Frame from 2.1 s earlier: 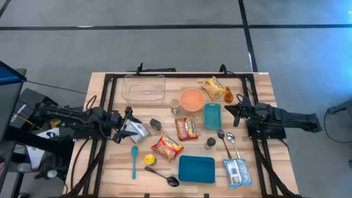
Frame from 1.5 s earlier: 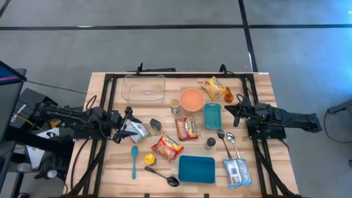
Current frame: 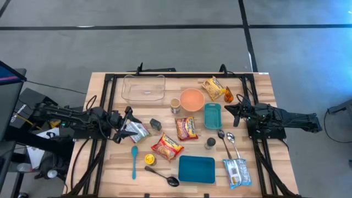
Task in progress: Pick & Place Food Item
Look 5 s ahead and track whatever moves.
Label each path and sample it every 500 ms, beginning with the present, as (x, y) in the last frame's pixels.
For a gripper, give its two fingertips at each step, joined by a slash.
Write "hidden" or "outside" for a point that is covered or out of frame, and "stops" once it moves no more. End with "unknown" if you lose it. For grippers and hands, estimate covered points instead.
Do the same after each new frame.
robot's right gripper: (225, 106)/(225, 106) (225, 106)/(225, 106) (225, 106)/(225, 106) (225, 106)/(225, 106) (225, 106)/(225, 106) (225, 106)/(225, 106) (224, 104)/(224, 104) (225, 101)/(225, 101) (229, 98)/(229, 98) (236, 92)/(236, 92) (246, 83)/(246, 83)

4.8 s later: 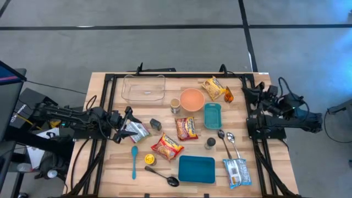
robot's right gripper: (242, 88)/(242, 88) (246, 79)/(246, 79) (237, 80)/(237, 80) (235, 82)/(235, 82) (223, 89)/(223, 89) (223, 84)/(223, 84) (228, 80)/(228, 80) (231, 79)/(232, 79) (231, 79)/(234, 78) (232, 79)/(235, 78) (234, 84)/(237, 83)

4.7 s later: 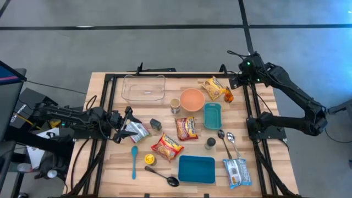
robot's right gripper: (233, 81)/(236, 80) (232, 86)/(236, 84) (229, 89)/(232, 88) (229, 91)/(232, 89) (229, 91)/(232, 90) (229, 95)/(232, 93) (229, 93)/(231, 92) (230, 93)/(230, 93) (231, 90)/(231, 90) stops

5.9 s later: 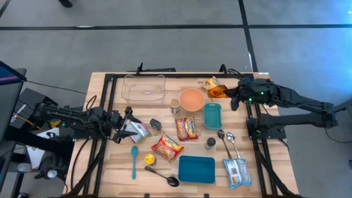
amber honey bottle: (218, 92) (213, 102) (207, 112) (203, 122) (199, 133) (197, 143) (199, 148) (200, 152) (202, 152) (199, 158) (196, 164)
robot's right gripper: (223, 92)/(223, 92) (221, 98)/(221, 98) (214, 110)/(214, 110) (209, 120)/(209, 120) (203, 130)/(203, 130) (204, 138)/(204, 138) (207, 143)/(207, 143) (206, 147)/(206, 147) (206, 148)/(206, 148) (202, 154)/(202, 154) (200, 162)/(200, 162)

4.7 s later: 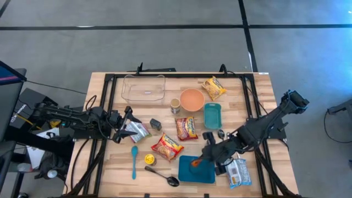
amber honey bottle: (197, 162) (196, 168) (195, 169) (195, 169) (193, 168) (190, 167) (190, 166) (190, 167) (189, 168) stops
robot's right gripper: (200, 158)/(200, 158) (200, 164)/(200, 164) (198, 167)/(198, 167) (197, 166)/(197, 166) (195, 166)/(195, 166) (192, 165)/(192, 165) (192, 165)/(192, 165) (191, 165)/(191, 165) (189, 164)/(189, 164) stops

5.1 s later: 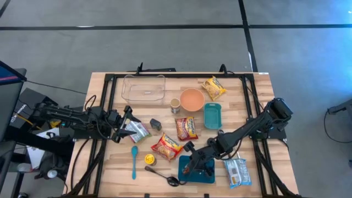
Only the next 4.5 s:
robot's right gripper: (188, 166)/(188, 166) (188, 167)/(188, 166) (190, 167)/(187, 164) (196, 160)/(194, 157) (204, 144)/(202, 140) (206, 120)/(206, 116) (209, 108)/(210, 105) (207, 99)/(208, 96) (206, 104)/(207, 101) (210, 108)/(211, 105)

